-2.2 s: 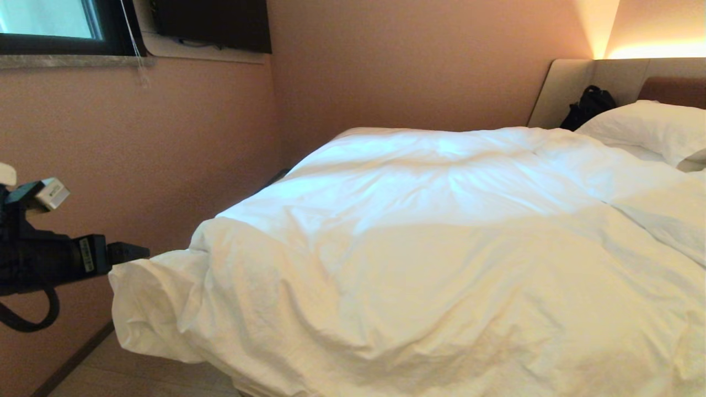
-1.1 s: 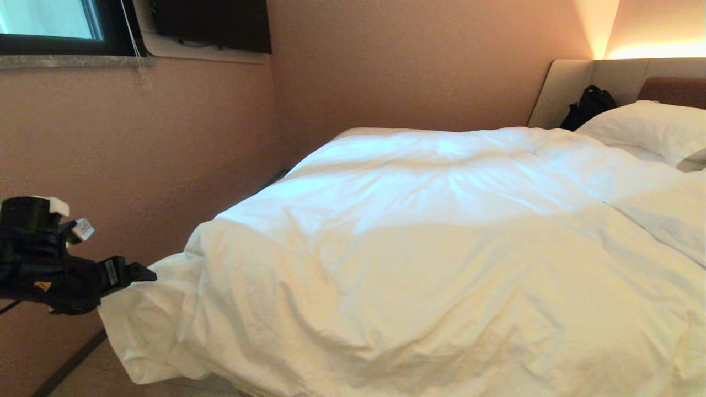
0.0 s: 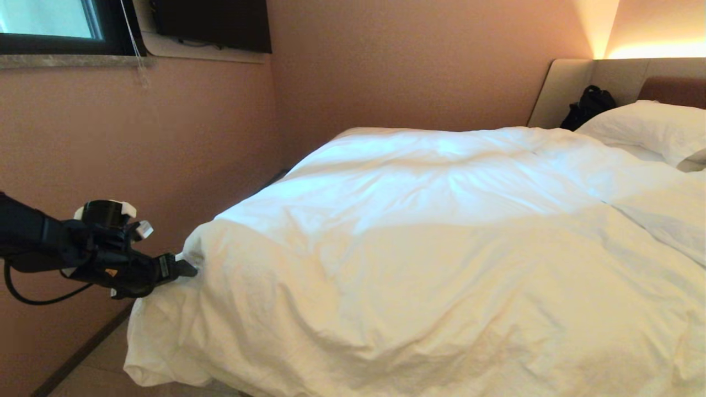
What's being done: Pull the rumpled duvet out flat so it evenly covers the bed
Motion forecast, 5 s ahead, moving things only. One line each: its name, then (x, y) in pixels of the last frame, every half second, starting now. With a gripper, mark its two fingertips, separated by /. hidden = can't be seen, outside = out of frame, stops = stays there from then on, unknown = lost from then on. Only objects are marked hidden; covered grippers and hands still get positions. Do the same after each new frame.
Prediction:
white duvet: (453, 277) (454, 278) (455, 278) (455, 277) (444, 272) (440, 262) (448, 265) (454, 270) stops
robot's left gripper: (148, 292)/(195, 274) (158, 301)/(203, 285) (170, 297)/(192, 289) (178, 286)/(179, 285) (179, 221)/(181, 221) (213, 116)/(215, 116) (266, 149)/(268, 149) (276, 199)/(278, 198) (277, 215)/(278, 214) (270, 217)/(281, 212) (245, 215)/(271, 203)

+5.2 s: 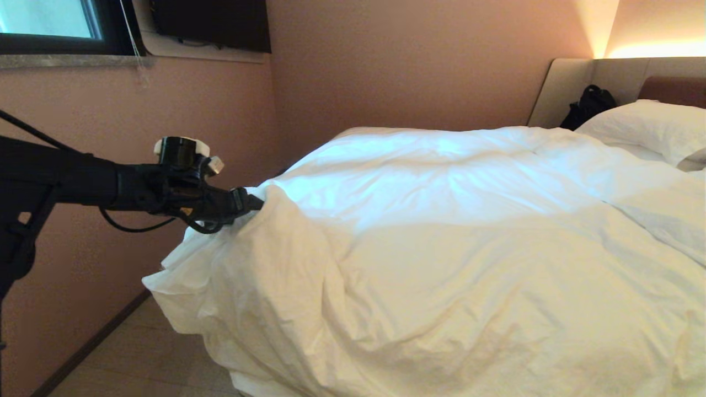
robot's left gripper: (234, 219)/(263, 206) (219, 211)/(253, 194) (190, 207)/(228, 187) (155, 223)/(175, 211) (129, 268)/(130, 268) (115, 297)/(116, 297) (132, 326)/(133, 327) (143, 331)/(152, 339) (140, 317)/(158, 341) (136, 306)/(159, 335) (143, 304)/(167, 335)

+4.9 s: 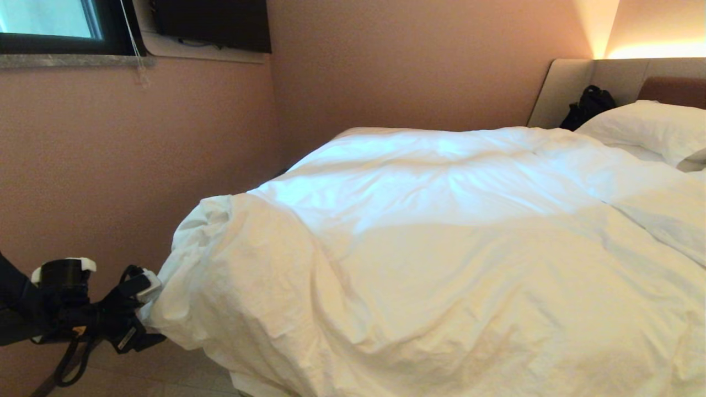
white duvet: (451, 271) (451, 271) (451, 271) (451, 271) (450, 272) (449, 272) (445, 275) (434, 278) (422, 281) (411, 282) (405, 282)
robot's left gripper: (141, 305)/(165, 336) (144, 306)/(169, 339) (149, 298)/(175, 332) (160, 295)/(182, 323) (171, 309)/(173, 311) (163, 296)/(164, 296) (105, 285)/(107, 285) (28, 292)/(30, 291) outside outside outside

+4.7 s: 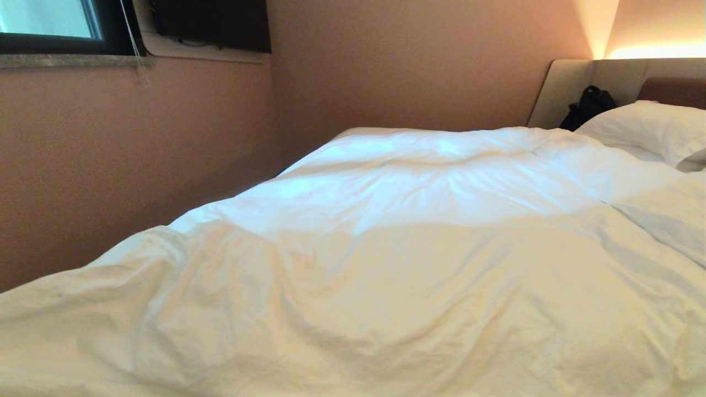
white duvet: (408, 282) (404, 281) (409, 282) (422, 283) (436, 282) (446, 280) (450, 279) stops
robot's left gripper: outside outside outside outside outside outside outside outside/(13, 343) (18, 367)/(58, 303) (50, 322)/(112, 279) (112, 268)/(157, 247)

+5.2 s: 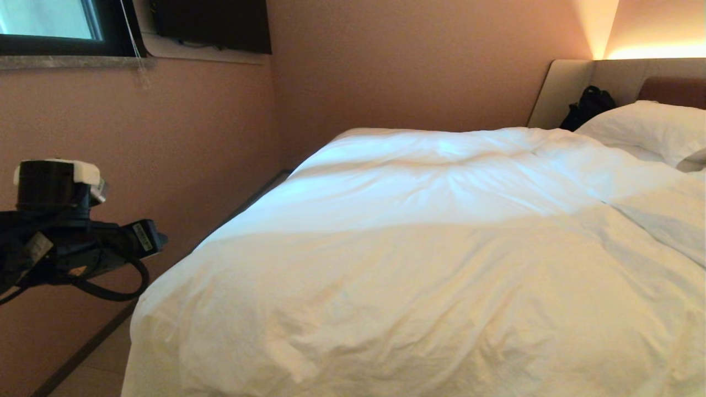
robot's left gripper: (128, 252)/(159, 240) (143, 192)/(144, 191) (170, 165)/(172, 165) (183, 163)/(185, 163) (169, 229)/(171, 229) (133, 301)/(136, 301) (83, 262)/(85, 262) (20, 221)/(23, 220) outside outside outside

